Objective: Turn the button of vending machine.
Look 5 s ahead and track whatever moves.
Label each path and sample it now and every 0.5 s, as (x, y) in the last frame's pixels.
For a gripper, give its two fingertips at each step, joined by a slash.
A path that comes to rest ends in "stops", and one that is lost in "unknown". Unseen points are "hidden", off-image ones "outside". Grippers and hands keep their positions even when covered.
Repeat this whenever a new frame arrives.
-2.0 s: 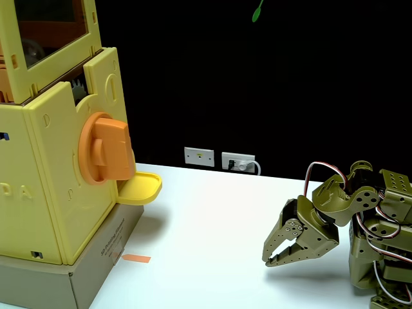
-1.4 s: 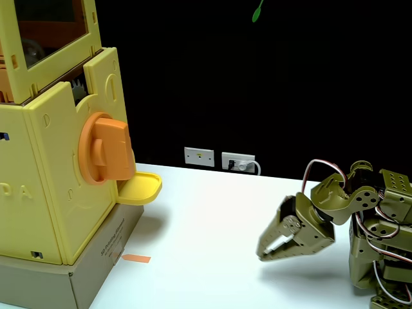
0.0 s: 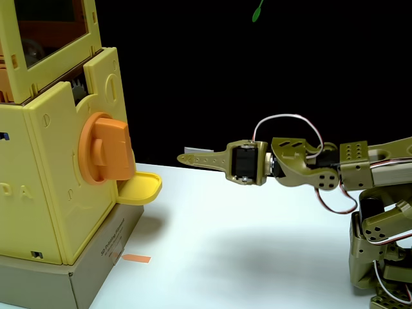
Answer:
gripper: (180, 156)/(178, 155) (164, 165)/(152, 177) (140, 145)/(124, 158) (132, 144)/(115, 154) (121, 142)/(109, 151) (118, 142)/(115, 145) (117, 148)/(115, 149) (117, 154)/(117, 146) (118, 146)/(121, 143) (120, 148)/(125, 142) (144, 157)/(152, 133)

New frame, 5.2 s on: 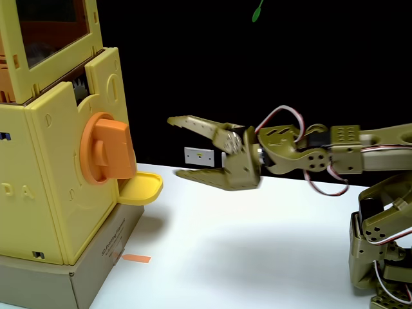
gripper: (170, 165)/(166, 121) (174, 172)/(150, 175) (143, 144)/(126, 152) (126, 139)/(111, 149) (120, 143)/(114, 148) (119, 144)/(117, 146) (122, 143)/(120, 142) (120, 156)/(122, 149) (119, 144)/(122, 143) (117, 147)/(121, 144) (123, 158)/(137, 146)

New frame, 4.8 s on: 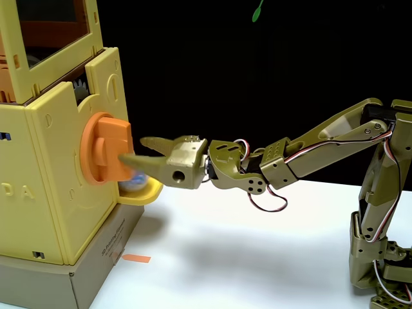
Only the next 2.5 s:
gripper: (120, 154)/(133, 143) (148, 138)/(157, 114) (207, 190)/(205, 173) (218, 203)/(218, 202) (258, 261)/(258, 261) (269, 271)/(269, 271)

